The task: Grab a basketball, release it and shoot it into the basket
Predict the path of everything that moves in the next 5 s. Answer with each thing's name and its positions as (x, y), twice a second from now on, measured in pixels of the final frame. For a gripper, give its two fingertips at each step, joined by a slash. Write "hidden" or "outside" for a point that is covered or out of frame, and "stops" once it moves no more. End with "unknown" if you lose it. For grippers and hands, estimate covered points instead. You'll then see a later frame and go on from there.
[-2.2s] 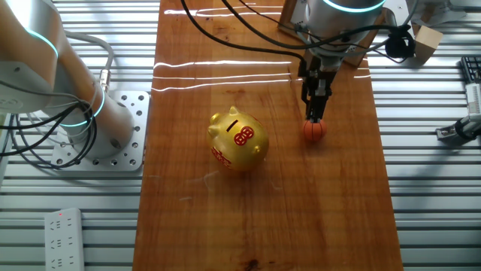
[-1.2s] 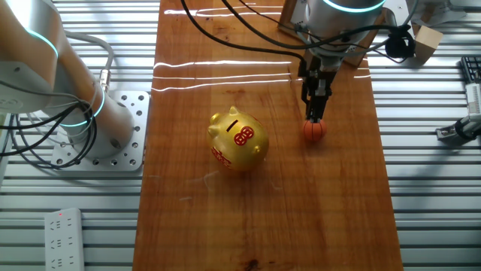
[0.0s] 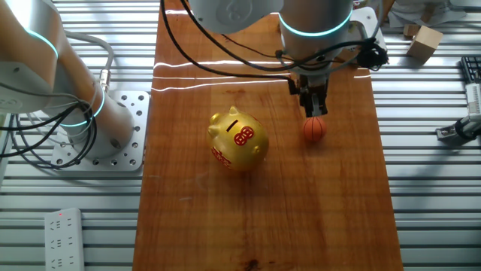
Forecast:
gripper: (309, 106)/(311, 117) (310, 110)/(310, 110) (307, 103)/(310, 117) (308, 90)/(314, 126) (311, 95)/(318, 133) (312, 99)/(319, 136) (314, 102)/(321, 138) (313, 105)/(319, 141) (312, 108)/(319, 143) stops

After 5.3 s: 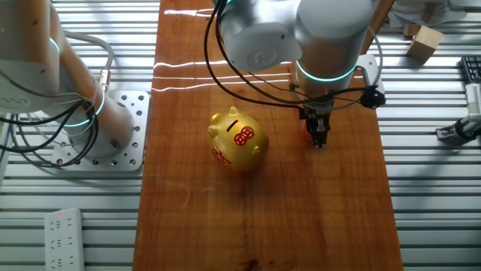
small orange basketball: (314, 129) (315, 129) (316, 129) (321, 115) (329, 90) (337, 66) (348, 28) (351, 4) (344, 0) stops
gripper: (311, 114)/(316, 142) (312, 115)/(316, 142) (313, 120)/(316, 138) (319, 113)/(322, 131) (324, 93)/(329, 112) (336, 55)/(341, 75) (350, 17)/(354, 37) outside/(353, 7) outside/(343, 1) stops

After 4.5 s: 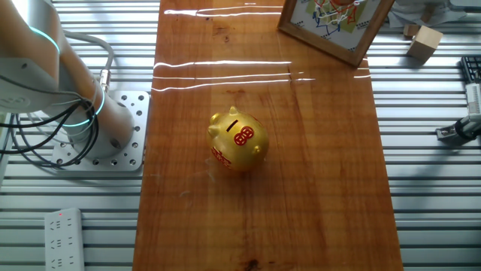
gripper: outside/(344, 0) outside/(343, 1) outside/(345, 0) outside/(346, 1) outside outside outside outside outside stops

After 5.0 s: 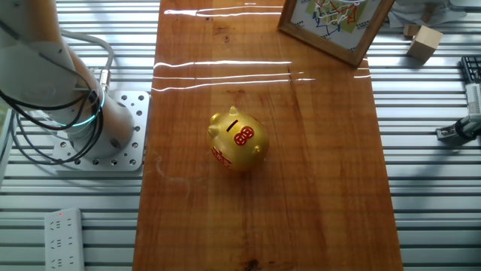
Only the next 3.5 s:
small orange basketball: hidden (271, 118) (334, 111) (388, 126) (444, 145) (469, 178) (479, 199) (479, 205)

